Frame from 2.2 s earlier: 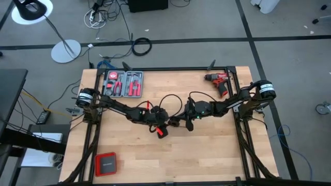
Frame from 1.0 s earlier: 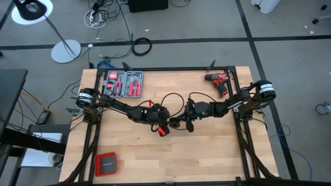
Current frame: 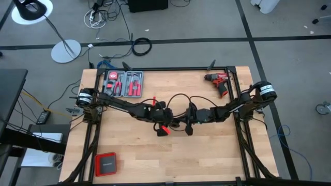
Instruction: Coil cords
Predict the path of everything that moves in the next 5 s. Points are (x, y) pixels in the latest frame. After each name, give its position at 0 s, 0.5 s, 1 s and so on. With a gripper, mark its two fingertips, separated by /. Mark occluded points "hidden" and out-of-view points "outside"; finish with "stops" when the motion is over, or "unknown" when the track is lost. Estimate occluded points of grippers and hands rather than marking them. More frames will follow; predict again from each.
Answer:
black cord spool: (174, 123) (175, 123) (175, 130) (175, 131) (175, 131) (174, 131) stops
robot's left gripper: (169, 117)/(169, 122) (167, 120)/(168, 125) (168, 126)/(168, 131) (172, 129)/(172, 134) (172, 129)/(173, 134) (171, 128)/(172, 134) (172, 129)/(172, 134) (173, 126)/(173, 132) (180, 126)/(179, 132) (179, 133)/(177, 139) (171, 124)/(169, 129)
robot's right gripper: (177, 119)/(177, 119) (177, 120)/(177, 120) (177, 125)/(177, 125) (179, 129)/(179, 129) (179, 128)/(179, 127) (179, 131)/(179, 129) (183, 128)/(183, 125) (186, 126)/(186, 124) (196, 127)/(195, 124) (211, 123)/(209, 120) (214, 118)/(213, 115)

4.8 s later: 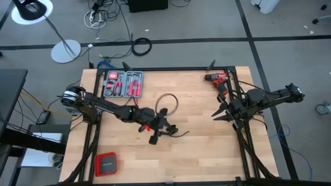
robot's left gripper: (174, 129)/(172, 135) (167, 122)/(165, 127) (165, 122)/(163, 128) (162, 123)/(159, 128) (155, 123)/(151, 128) (139, 122)/(136, 128) (134, 123)/(132, 128) (132, 122)/(131, 127) (131, 118)/(130, 123) stops
robot's right gripper: (213, 120)/(212, 117) (218, 114)/(216, 111) (218, 114)/(216, 111) (218, 114)/(216, 111) (218, 114)/(216, 111) (218, 114)/(216, 111) (218, 114)/(216, 111) (218, 114)/(216, 111) (218, 114)/(216, 111) (218, 114)/(216, 111) (220, 115)/(218, 112)

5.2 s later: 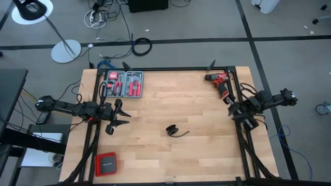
robot's right gripper: (230, 118)/(227, 115) (232, 121)/(230, 118) (217, 123)/(215, 120) (211, 122)/(210, 119) (215, 126)/(213, 124) stops

